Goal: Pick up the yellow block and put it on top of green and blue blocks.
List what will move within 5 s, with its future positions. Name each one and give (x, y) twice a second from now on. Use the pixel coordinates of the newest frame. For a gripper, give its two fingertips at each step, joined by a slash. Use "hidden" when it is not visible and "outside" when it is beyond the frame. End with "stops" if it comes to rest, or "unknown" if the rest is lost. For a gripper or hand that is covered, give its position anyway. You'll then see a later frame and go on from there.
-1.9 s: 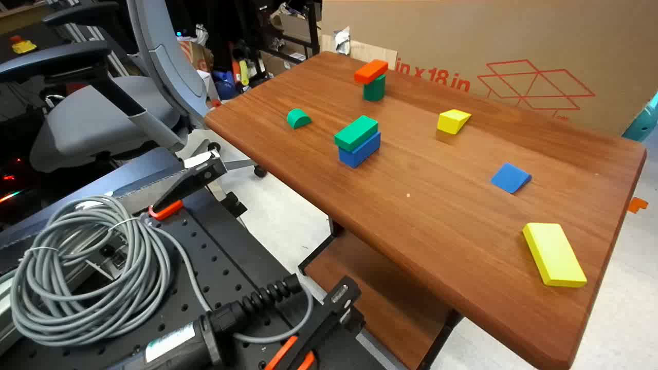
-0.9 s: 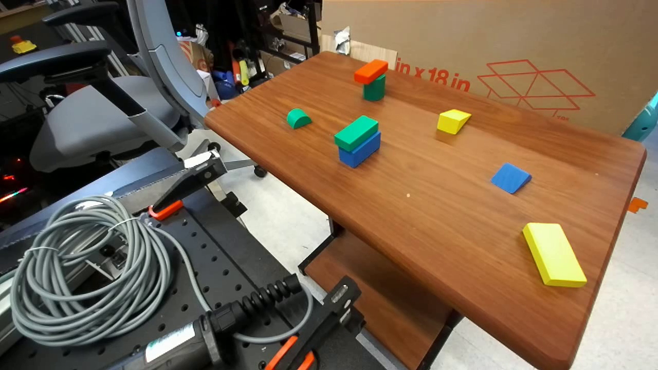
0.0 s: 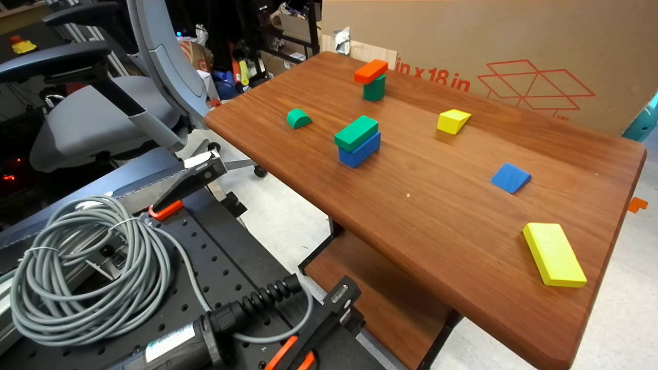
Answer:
yellow rectangular block: (554, 254) (554, 254) (554, 254) (554, 254) (554, 254) (554, 254) (554, 254) (554, 254) (538, 241) (509, 216) (480, 192)
gripper: outside outside (588, 112)/(471, 59) outside/(525, 162) outside/(536, 239) outside/(526, 263) (657, 273)/(523, 263) (608, 249)/(498, 246) (578, 267)/(481, 258) (563, 272)/(520, 268) (524, 232)/(491, 227)

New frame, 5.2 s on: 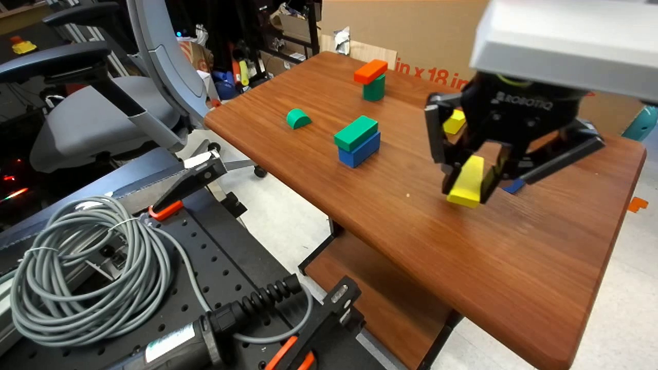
yellow rectangular block: (468, 182) (390, 151) (330, 82) (361, 80) (367, 95) (361, 118) (357, 136) (357, 136) (355, 122) (357, 115) (362, 120)
gripper: (478, 201)/(448, 193) (395, 174)/(373, 161) (336, 102)/(320, 86) (349, 85)/(338, 69) (370, 136)/(359, 121) (362, 141)/(350, 127) (353, 155)/(338, 143) (358, 151)/(340, 142) (359, 131)/(341, 124) (358, 129)/(340, 122) (364, 134)/(347, 127)

